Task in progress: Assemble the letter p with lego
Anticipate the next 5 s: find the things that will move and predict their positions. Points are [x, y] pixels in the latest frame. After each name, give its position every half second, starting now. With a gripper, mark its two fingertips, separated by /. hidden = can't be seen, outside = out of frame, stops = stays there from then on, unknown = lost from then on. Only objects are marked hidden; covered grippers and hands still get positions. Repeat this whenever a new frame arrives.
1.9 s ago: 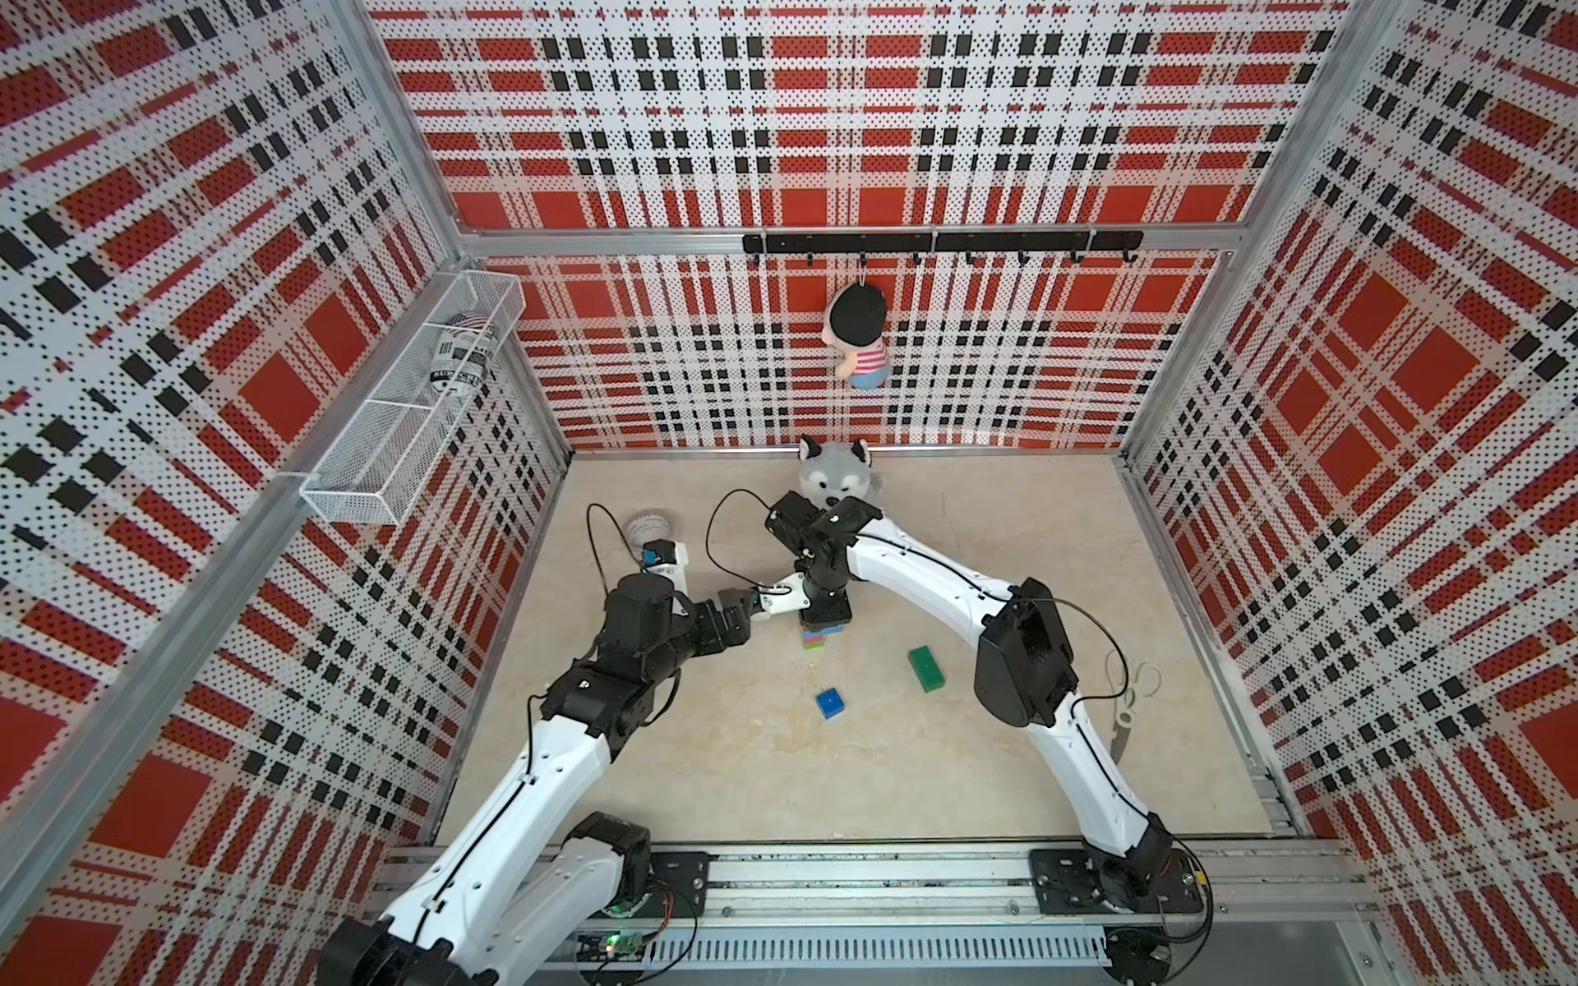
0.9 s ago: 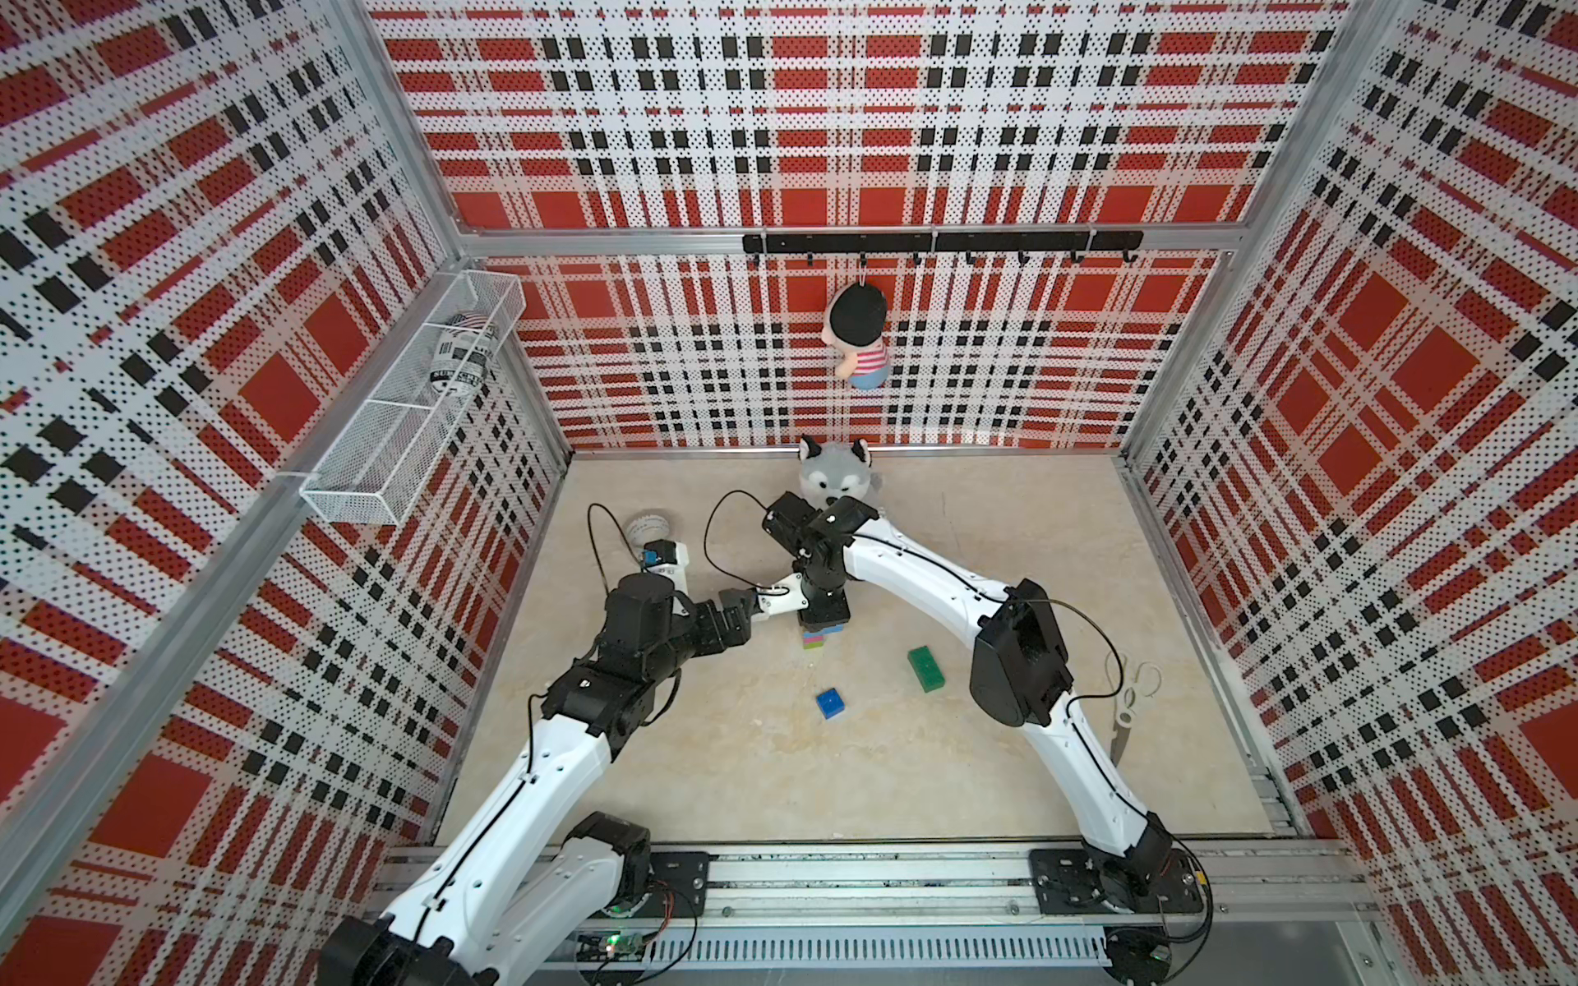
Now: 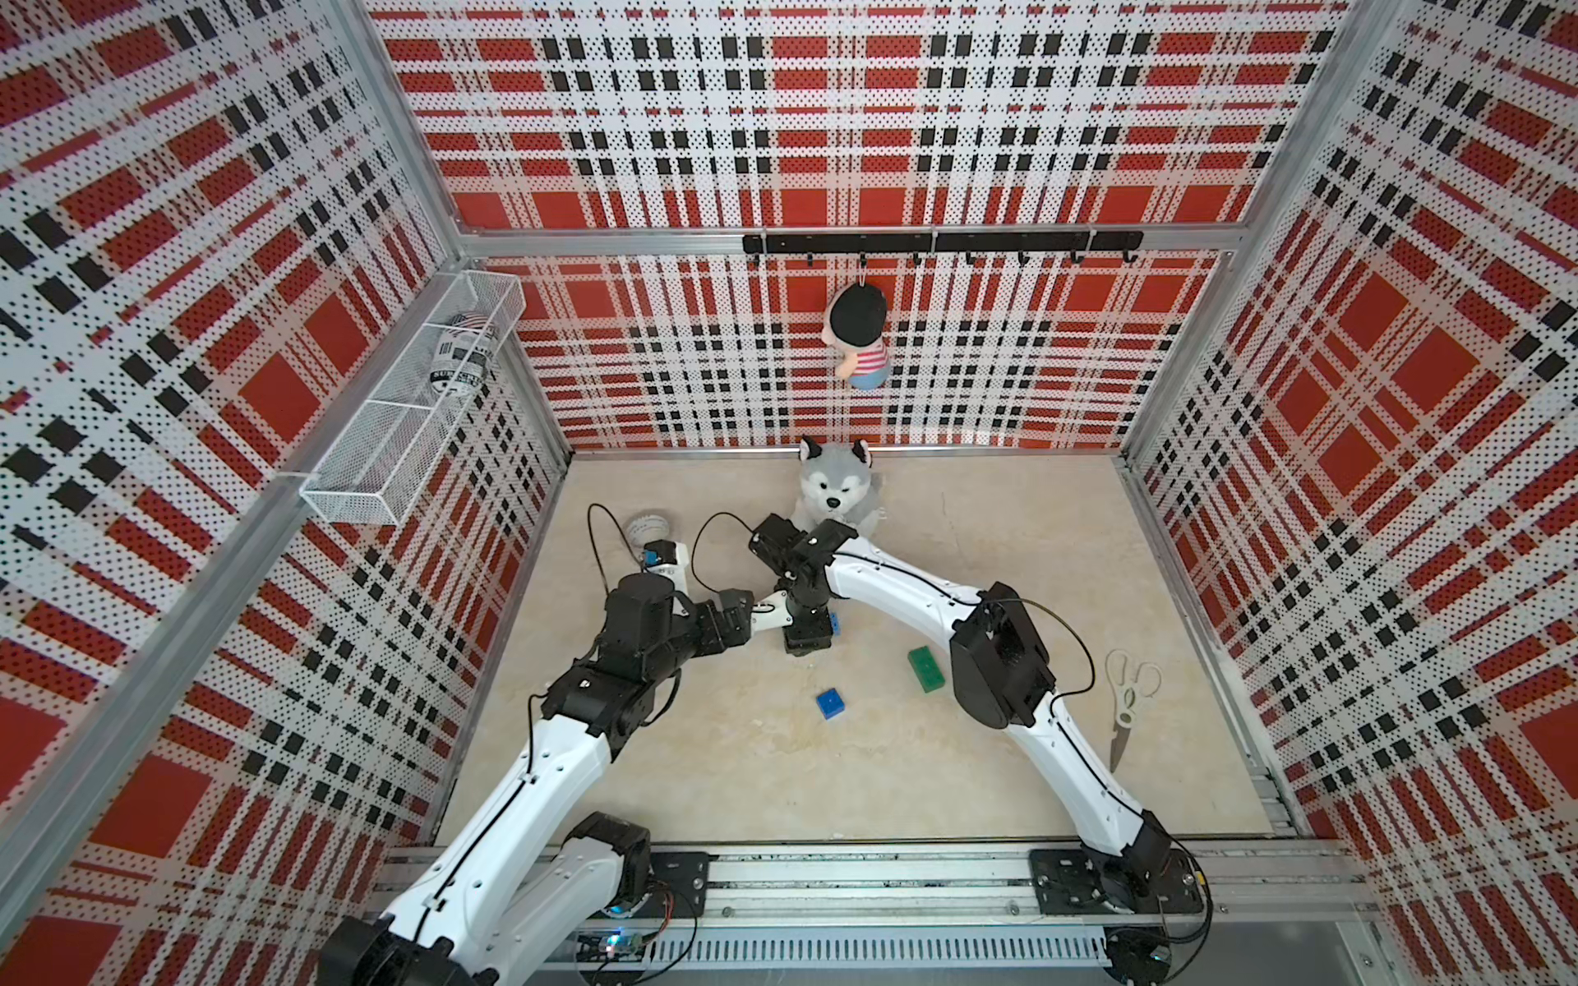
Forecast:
robot's left gripper: [694, 608]/[750, 597] [709, 587]/[763, 582] [755, 591]/[761, 590] [758, 590]/[762, 588] [738, 593]/[741, 591] [739, 594]/[743, 593] [739, 593]/[743, 592] [739, 593]/[743, 592] [727, 601]/[751, 593] [711, 607]/[749, 594] [710, 606]/[748, 594]
robot's right gripper: [798, 654]/[790, 616] [800, 614]/[803, 568] [873, 639]/[907, 615] [867, 678]/[901, 665] [824, 650]/[857, 640] [819, 637]/[853, 627] [835, 638]/[869, 626] [844, 636]/[877, 624] [846, 691]/[878, 672] [823, 704]/[855, 684] [818, 708]/[848, 689]

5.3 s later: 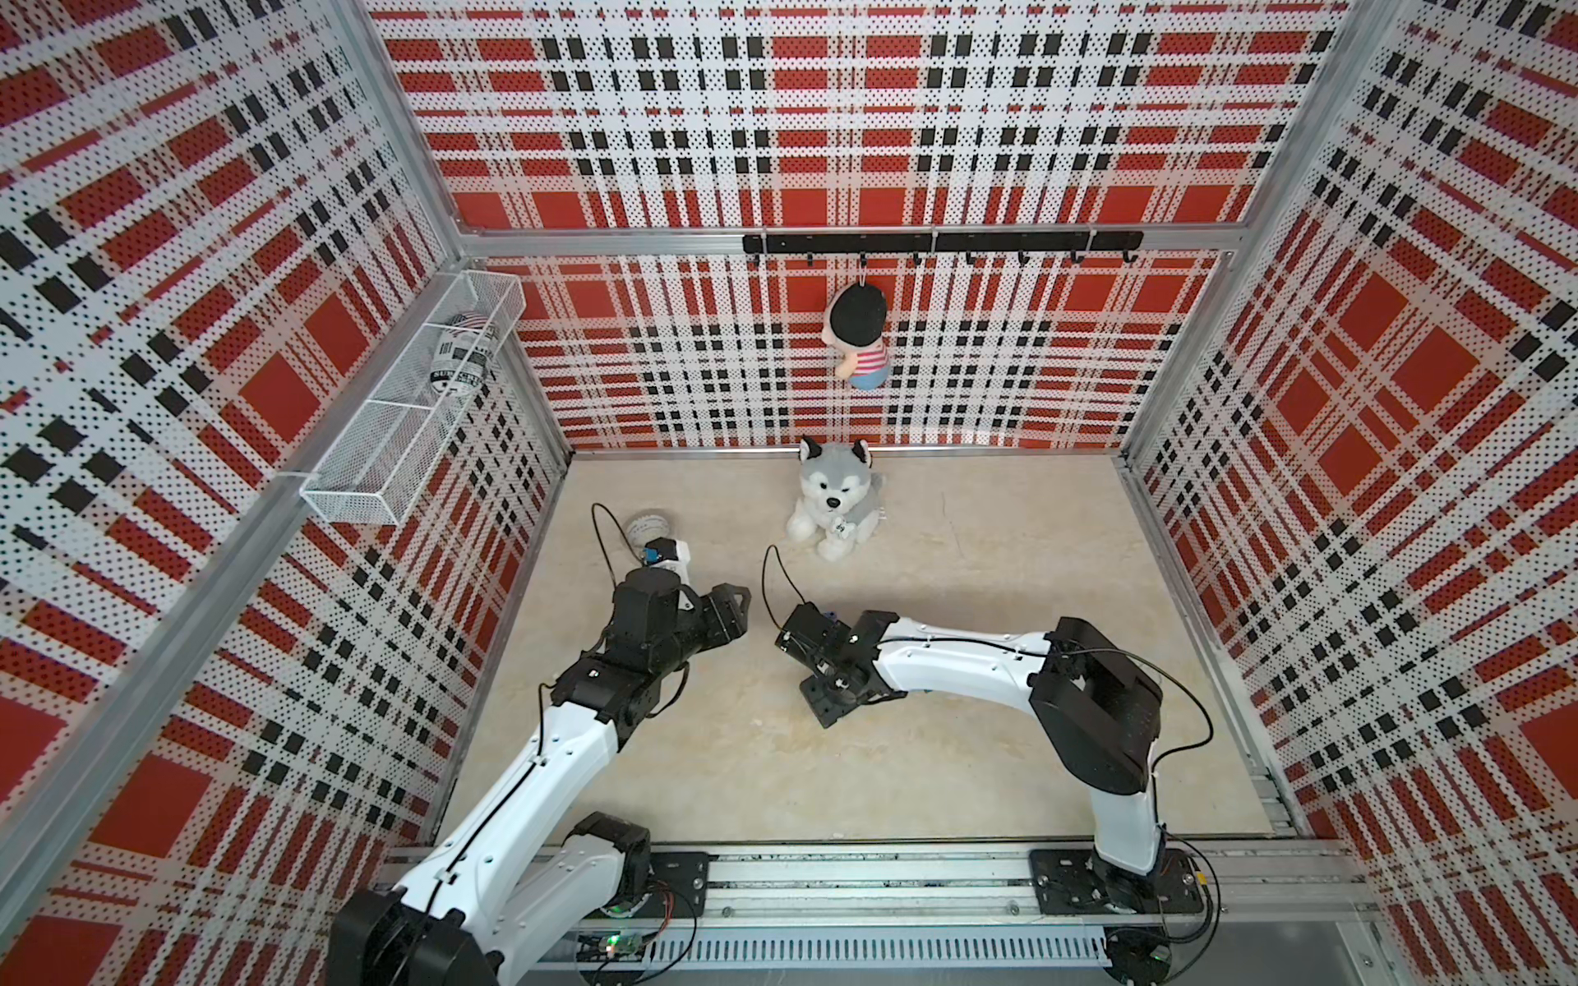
robot's left gripper: [710, 606]/[747, 593] [709, 606]/[747, 593] [723, 606]/[739, 600] [783, 609]/[784, 609] [808, 611]/[809, 610] stops
robot's right gripper: [818, 708]/[846, 690] [822, 712]/[843, 697] [829, 705]/[847, 692] [866, 625]/[886, 617] [861, 623]/[881, 615] [859, 625]/[878, 617] [856, 627]/[875, 619] [853, 631]/[872, 623] [839, 621]/[858, 614] stops

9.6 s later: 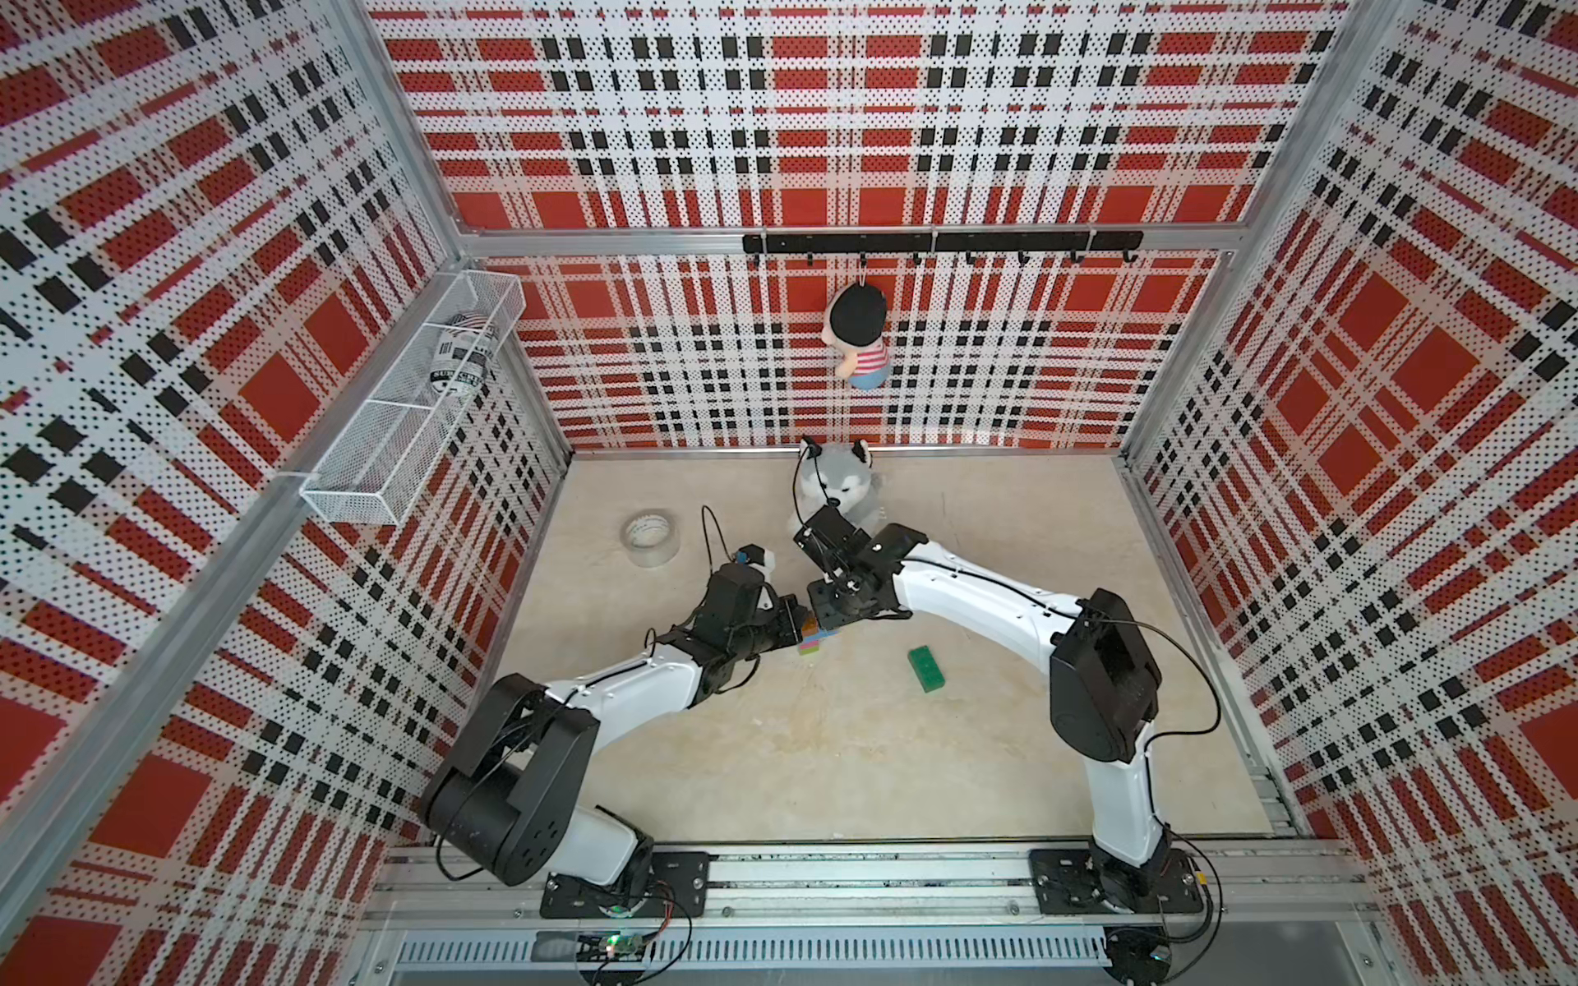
robot's left gripper: [804, 614]/[805, 614] [803, 614]/[804, 614] [803, 614]/[804, 614] [802, 614]/[804, 614] [802, 614]/[804, 614] [803, 614]/[804, 614] [804, 614]/[805, 614] [804, 615]/[805, 614] [804, 614]/[805, 614] [809, 609]/[825, 606] [787, 577]/[838, 573]
robot's right gripper: [827, 611]/[846, 605] [826, 618]/[846, 612] [830, 619]/[849, 613] [829, 616]/[848, 610] [827, 615]/[846, 609] [826, 616]/[845, 609] [825, 618]/[843, 610] [821, 620]/[848, 610] [822, 619]/[851, 608] [832, 622]/[861, 610] [851, 618]/[882, 606]

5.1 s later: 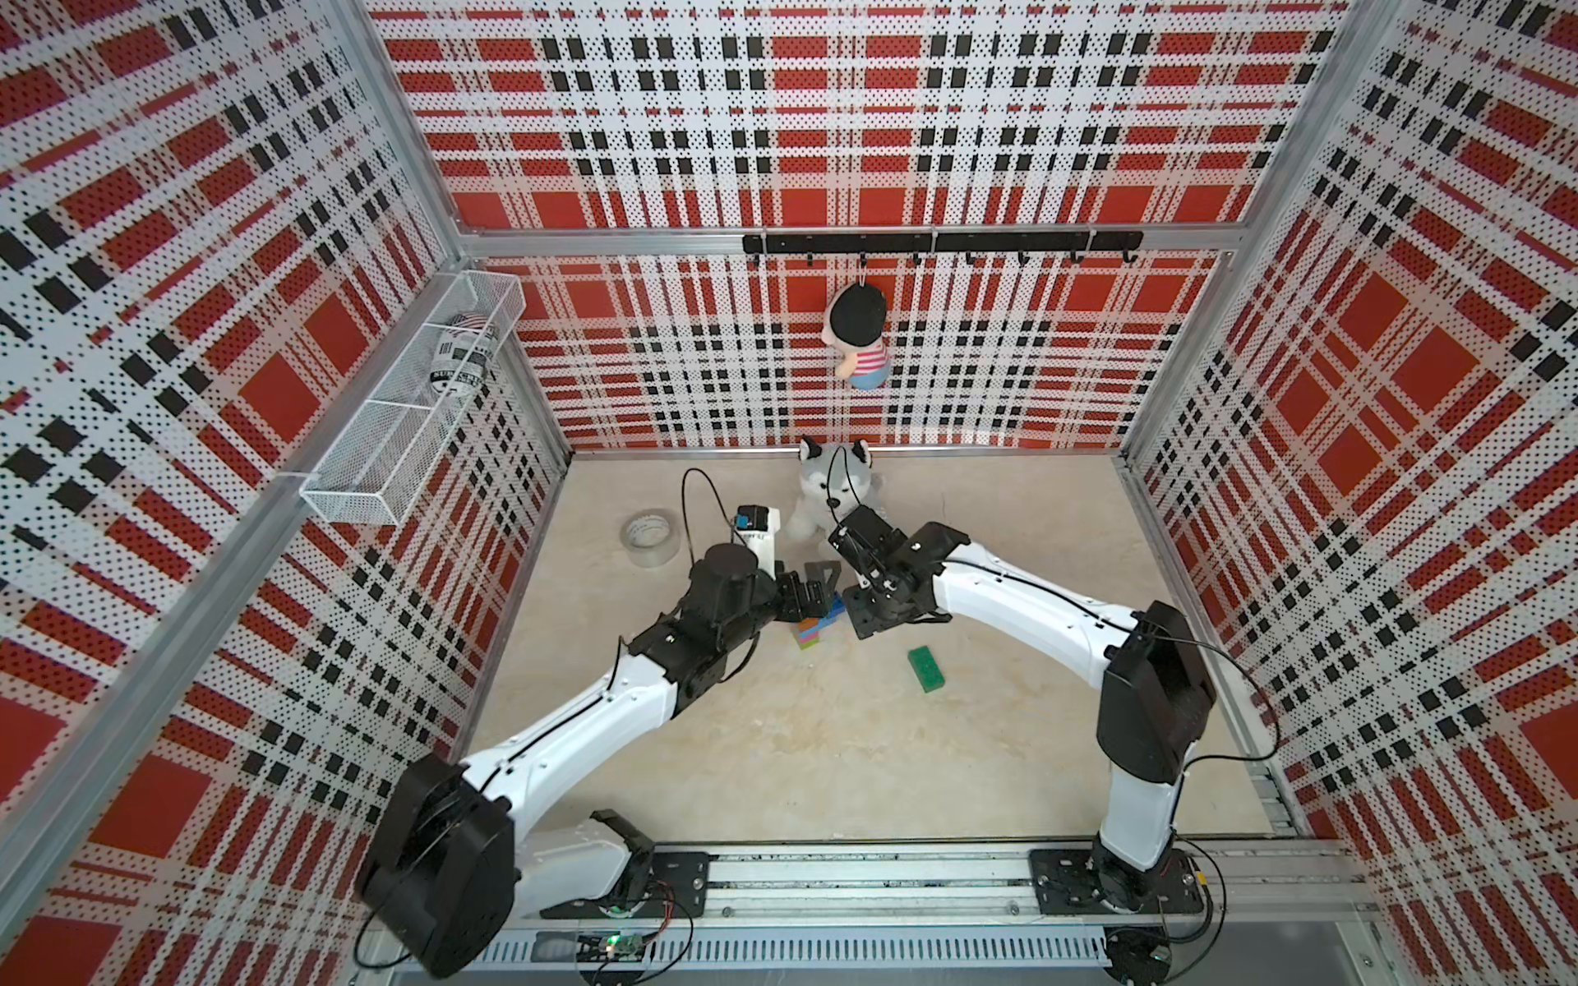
robot's left gripper: [784, 565]/[838, 567] [758, 628]/[811, 647] [767, 648]/[817, 666] [775, 622]/[827, 641] [776, 616]/[828, 636] [793, 615]/[827, 630] [810, 625]/[826, 634] stops
robot's right gripper: [857, 620]/[888, 608] [927, 616]/[968, 604] [932, 629]/[975, 615] [933, 629]/[975, 615] [932, 631]/[975, 617] [931, 633]/[974, 620] [931, 633]/[974, 621] [934, 643]/[976, 632] [924, 675]/[961, 664] [914, 672]/[948, 661] [911, 669]/[938, 661]

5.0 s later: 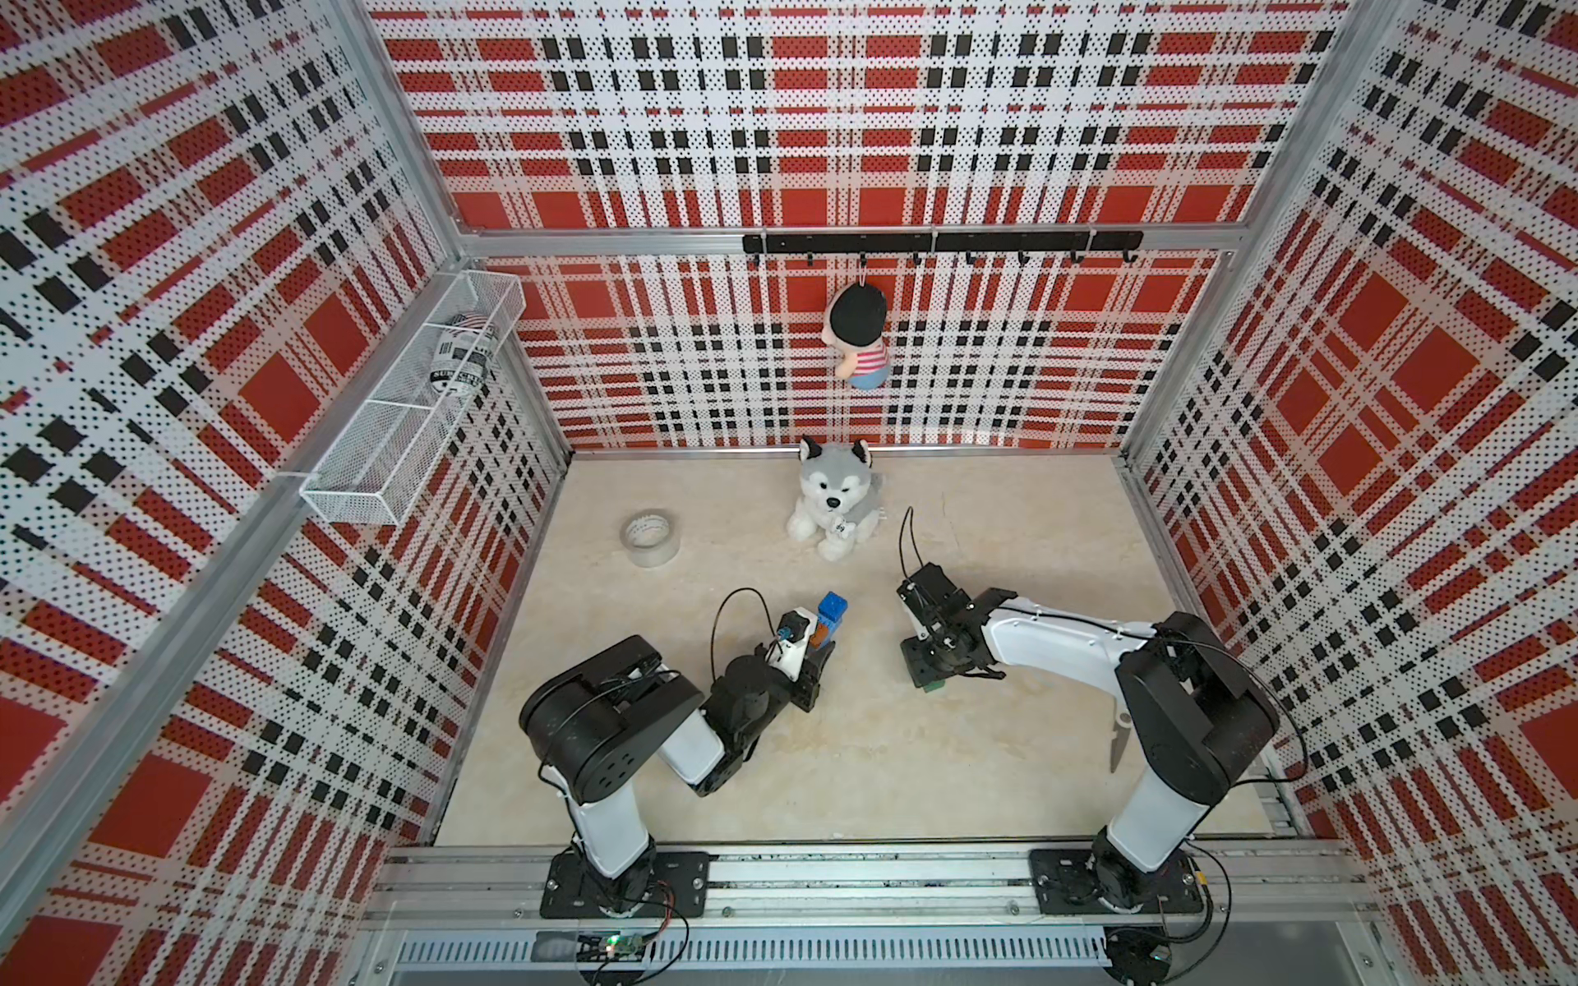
multicolored lego assembly: [821, 629] [821, 629] [858, 646] [910, 668] [920, 673] [922, 673] [922, 671] [922, 670] [927, 671] stops
blue square lego brick: [831, 609] [831, 609] [870, 626] [925, 656] [934, 666] [938, 667] hidden hidden hidden [954, 675] [954, 673]
green rectangular lego brick: [925, 668] [925, 668] hidden [957, 619] [937, 658] [929, 658] hidden hidden hidden [939, 670] [939, 670]
robot's left gripper: [815, 634]/[832, 644] [815, 634]/[832, 645] [851, 648]/[866, 663] [902, 670]/[912, 688] [918, 672]/[927, 691] [922, 671]/[931, 690] [925, 669]/[933, 687] [926, 668]/[935, 687] stops
robot's right gripper: [911, 669]/[938, 661] [916, 668]/[935, 661] [953, 634]/[972, 624] [962, 630]/[968, 606] [953, 668]/[949, 645] [937, 667]/[931, 645] [929, 672]/[923, 650] [930, 671]/[924, 650] [937, 673]/[931, 651] [941, 674]/[936, 652] [948, 678]/[943, 656]

